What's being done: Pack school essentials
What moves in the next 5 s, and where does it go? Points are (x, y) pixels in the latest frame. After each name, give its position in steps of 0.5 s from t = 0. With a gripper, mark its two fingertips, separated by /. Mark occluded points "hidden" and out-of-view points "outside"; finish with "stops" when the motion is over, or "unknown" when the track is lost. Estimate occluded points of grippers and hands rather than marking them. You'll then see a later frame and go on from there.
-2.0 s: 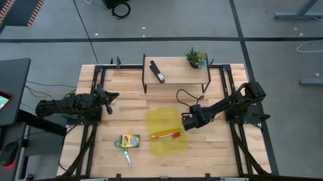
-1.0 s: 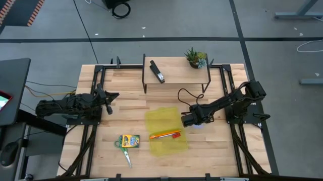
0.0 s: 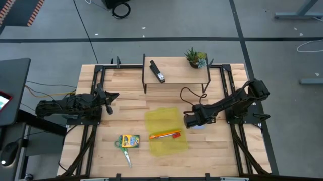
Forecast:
lavender sticky note pad: (198, 122) (198, 122) (198, 122) (198, 122) (199, 122) (199, 122) (198, 122) (198, 122) (198, 120) (191, 119) (182, 119)
robot's right gripper: (191, 121)/(203, 120) (190, 122)/(203, 121) (191, 122)/(203, 122) (191, 122)/(204, 121) (192, 123)/(204, 122) (192, 122)/(204, 122) (192, 122)/(203, 121) (192, 121)/(203, 120) (192, 121)/(203, 120) (190, 120)/(200, 119) (178, 120)/(186, 118)

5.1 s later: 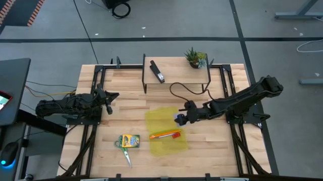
lavender sticky note pad: (181, 119) (178, 124) (175, 130) (173, 134) (172, 137) (172, 139) (174, 141) (176, 142) stops
robot's right gripper: (175, 120)/(183, 118) (171, 123)/(177, 119) (169, 128)/(176, 125) (167, 136)/(175, 131) (167, 143)/(174, 134) (172, 147)/(171, 133) (176, 148)/(174, 136) (180, 149)/(177, 137) (181, 149)/(178, 135) (179, 149)/(177, 135) (175, 127)/(179, 115)

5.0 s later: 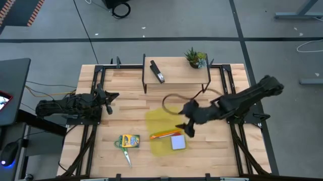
robot's right gripper: (175, 127)/(179, 115) (190, 114)/(192, 110) (207, 106)/(207, 106) (213, 100)/(213, 100) (218, 93)/(218, 93) (221, 87)/(221, 87) (215, 93)/(215, 93) (209, 98)/(209, 98) (205, 96)/(205, 96) (203, 93)/(203, 93) (200, 100)/(200, 100)

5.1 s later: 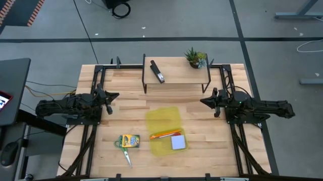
robot's left gripper: (119, 93)/(120, 94) (119, 93)/(120, 94) (119, 89)/(119, 90) (119, 90)/(119, 90) (124, 107)/(124, 108) (123, 114)/(123, 119) (121, 124)/(122, 133) (124, 124)/(126, 134) (123, 126)/(124, 137) (123, 127)/(123, 139) (126, 130)/(125, 142)

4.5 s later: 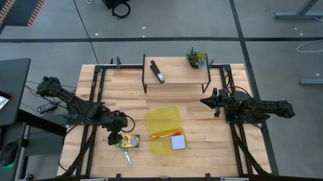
robot's left gripper: (123, 127)/(123, 139) (126, 130)/(125, 142) (128, 134)/(128, 147) (132, 131)/(132, 144) (133, 133)/(132, 147) (132, 136)/(130, 149) (131, 137)/(129, 151) (130, 138)/(129, 150) (130, 138)/(130, 149) (130, 138)/(130, 149) (133, 138)/(132, 149)

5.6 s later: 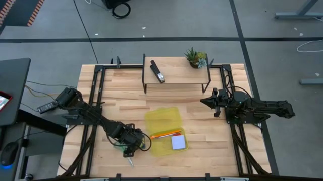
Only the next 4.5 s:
yellow crayon box: (135, 141) (136, 141) (137, 140) (140, 137) (144, 134) (147, 133) (150, 131) (158, 130) (164, 134) (166, 141)
robot's left gripper: (135, 138)/(135, 150) (135, 139)/(134, 150) (137, 137)/(136, 149) (139, 133)/(139, 145) (143, 131)/(143, 142) (146, 129)/(147, 140) (148, 128)/(149, 140) (157, 128)/(158, 139) (163, 133)/(165, 143) (164, 140)/(166, 150)

